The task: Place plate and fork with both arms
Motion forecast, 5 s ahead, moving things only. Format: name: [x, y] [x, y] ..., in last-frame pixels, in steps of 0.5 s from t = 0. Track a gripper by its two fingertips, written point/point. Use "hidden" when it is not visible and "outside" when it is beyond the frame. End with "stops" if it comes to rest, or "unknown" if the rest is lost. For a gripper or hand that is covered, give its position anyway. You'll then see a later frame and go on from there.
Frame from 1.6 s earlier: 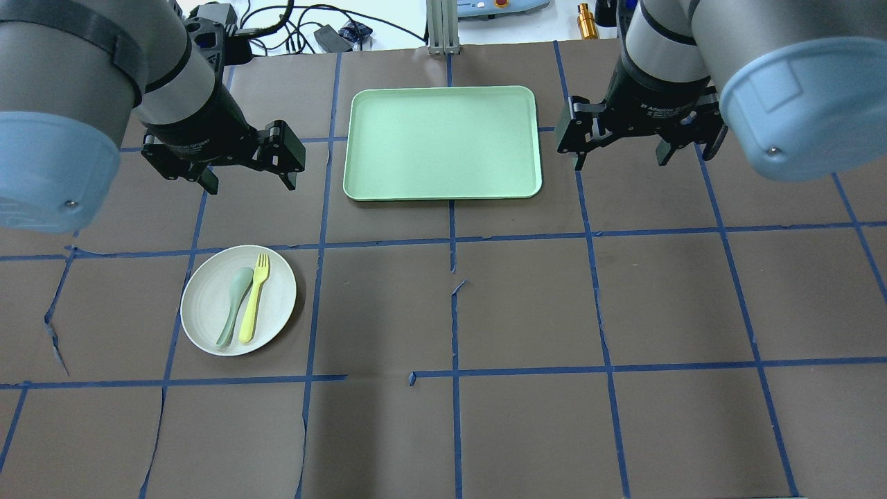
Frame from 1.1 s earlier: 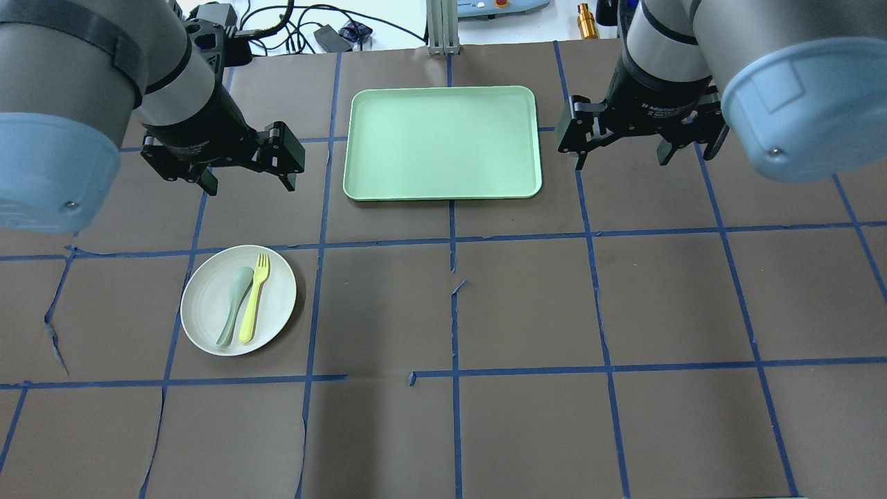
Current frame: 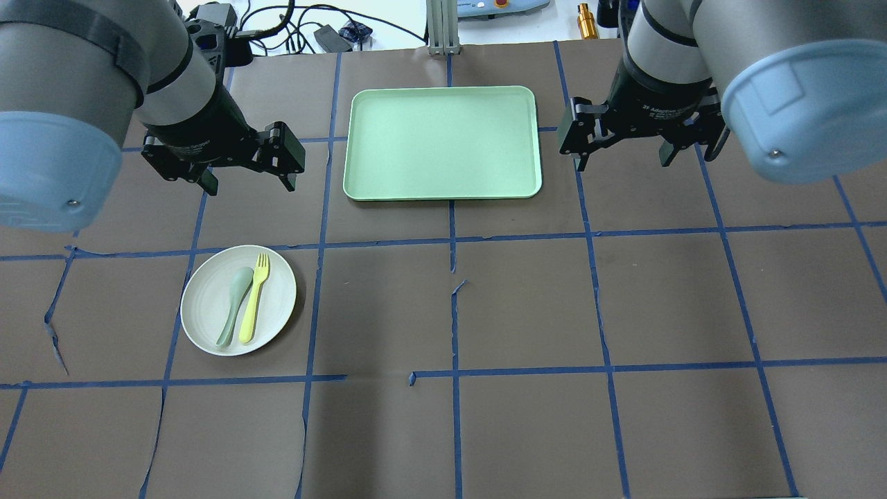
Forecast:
white round plate: [238, 299] [238, 299] [238, 299] [238, 299] [238, 299] [238, 299] [235, 298] [233, 297] [234, 285] [242, 252] [275, 211]
yellow plastic fork: [255, 298] [255, 298] [255, 298] [255, 298] [255, 298] [254, 298] [252, 297] [250, 296] [251, 284] [259, 250] [291, 210]
pale green spoon: [236, 305] [236, 305] [236, 305] [236, 305] [236, 305] [235, 305] [232, 304] [229, 303] [230, 291] [239, 259] [271, 220]
robot's left gripper: [218, 189]/[290, 184] [219, 188]/[290, 183] [221, 190]/[290, 185] [178, 202]/[243, 202] [143, 253]/[197, 253] [149, 286]/[187, 284] [166, 306]/[198, 304] [184, 308]/[187, 308] [171, 296]/[174, 295] [167, 269]/[168, 268] [226, 221]/[228, 220]

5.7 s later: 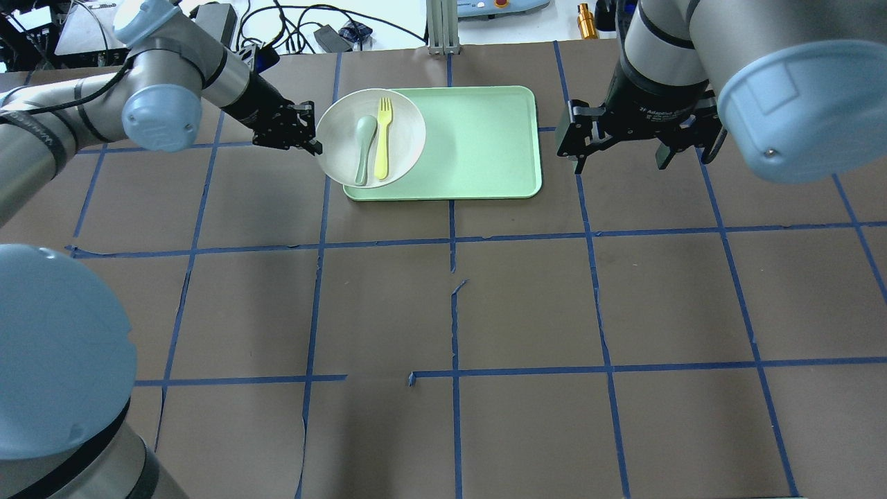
white round plate: [370, 137] [416, 127] [449, 124] [455, 130] stops
yellow plastic fork: [383, 137] [426, 128] [459, 126] [465, 132] stops
pale green spoon: [364, 148] [408, 137] [441, 134] [447, 140] stops
robot's left gripper: [317, 150]/[319, 149] [373, 132]/[375, 131] [399, 135]/[401, 134] [404, 140]/[405, 139] [400, 139]/[412, 134] [354, 123]/[393, 107] [272, 128]/[328, 117] [227, 156]/[294, 148] [222, 181]/[292, 172] stops
robot's right gripper: [582, 166]/[658, 162] [582, 166]/[658, 163] [582, 166]/[658, 163] [583, 165]/[659, 162] [582, 166]/[659, 162] [582, 166]/[659, 162] [583, 165]/[659, 161] [583, 165]/[659, 162] [583, 166]/[659, 163] [580, 159]/[655, 155] [550, 143]/[614, 139]

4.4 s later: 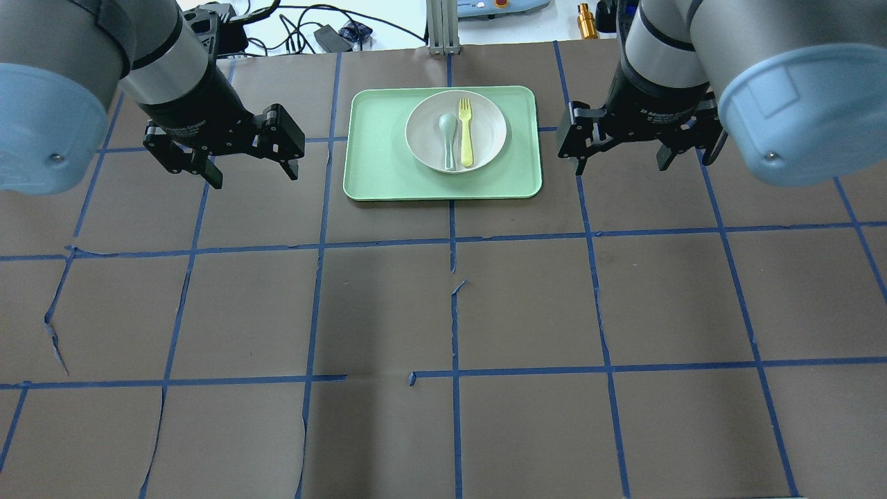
robot's right gripper: [583, 165]/[659, 161] [559, 148]/[626, 145] [526, 107]/[582, 99] [495, 112]/[543, 105] [454, 123]/[496, 123] [452, 127]/[485, 127] [457, 129]/[481, 129] [459, 130]/[482, 130] [463, 135]/[484, 134] [467, 138]/[481, 138] [470, 133]/[478, 133]

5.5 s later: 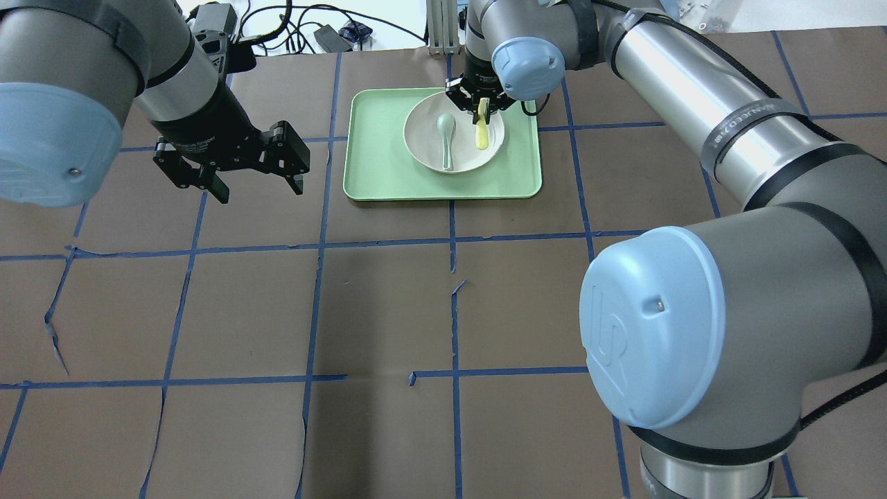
yellow plastic fork: [482, 115] [498, 124] [514, 132] [523, 140] [516, 143] stops
robot's left gripper: [229, 197]/[297, 188] [229, 197]/[297, 188] [230, 198]/[298, 188] [230, 198]/[298, 189] [230, 198]/[298, 189] [229, 197]/[297, 188] [228, 196]/[296, 187] [227, 195]/[295, 186] [226, 196]/[295, 187] [221, 185]/[290, 178] [209, 189]/[282, 183]
robot's right gripper: [478, 119]/[487, 119] [525, 137]/[534, 137] [531, 144]/[539, 144] [522, 144]/[531, 144] [515, 147]/[525, 147] [500, 142]/[543, 141] [520, 137]/[572, 134] [551, 153]/[614, 151] [583, 141]/[657, 136] [600, 143]/[677, 137] [583, 152]/[658, 148]

